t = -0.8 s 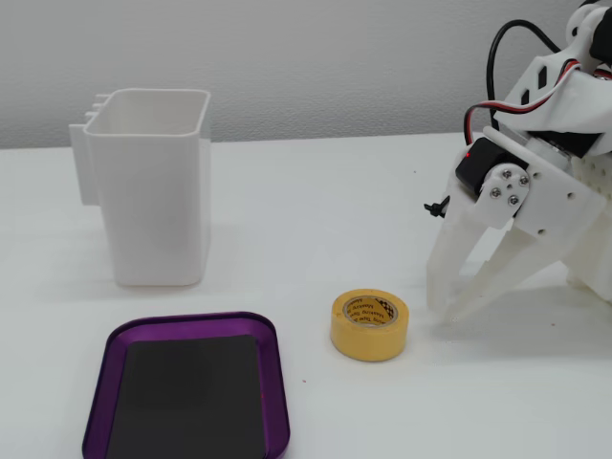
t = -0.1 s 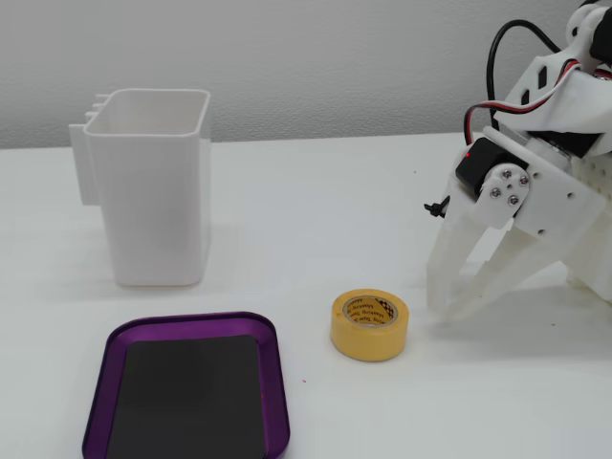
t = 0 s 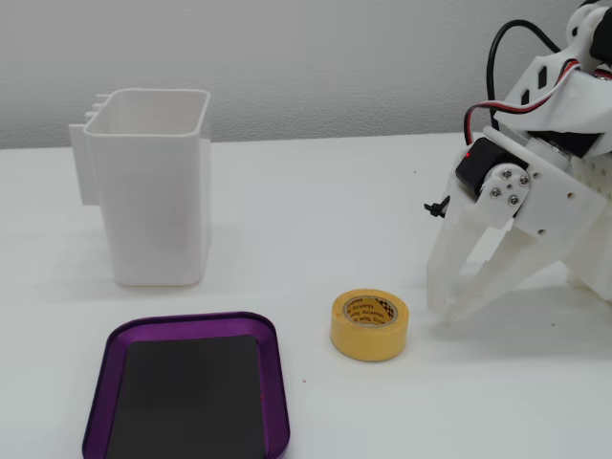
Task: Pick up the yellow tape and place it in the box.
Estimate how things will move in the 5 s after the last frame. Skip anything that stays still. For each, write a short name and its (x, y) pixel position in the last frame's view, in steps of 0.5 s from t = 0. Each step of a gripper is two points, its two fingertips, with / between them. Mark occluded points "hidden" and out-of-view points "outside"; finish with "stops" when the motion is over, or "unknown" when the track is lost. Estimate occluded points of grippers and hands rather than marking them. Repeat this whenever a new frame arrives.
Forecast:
yellow tape roll: (369, 325) (369, 325) (369, 325) (369, 325) (369, 325) (369, 325) (369, 325) (349, 304) (316, 270) (240, 280) (175, 328)
white robot gripper: (435, 310)/(449, 320) (435, 310)/(449, 320) (427, 305)/(440, 316) (385, 251)/(400, 263) (383, 259)/(428, 260) (372, 295)/(430, 285) (369, 322)/(426, 307) (355, 309)/(401, 300) (327, 278)/(356, 283) (253, 289)/(278, 305) (193, 339)/(216, 350)

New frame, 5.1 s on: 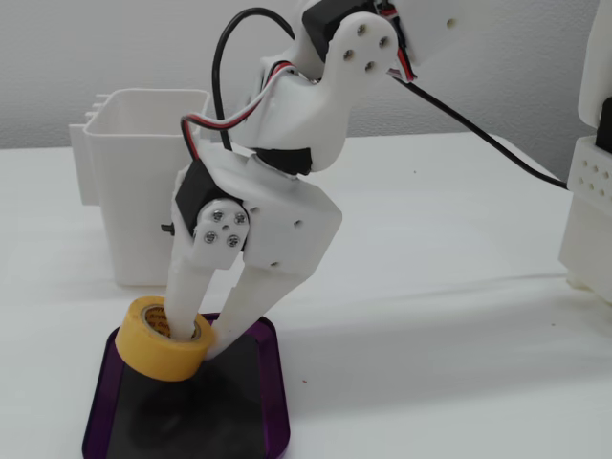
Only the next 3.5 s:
yellow tape roll: (164, 339) (159, 369) stops
white robot gripper: (184, 350)/(206, 359) (174, 322)/(229, 326) (317, 129)/(368, 168) (398, 193)/(443, 223) (421, 295)/(455, 309) (432, 308)/(454, 319) (443, 321)/(453, 330) (443, 321)/(453, 330)

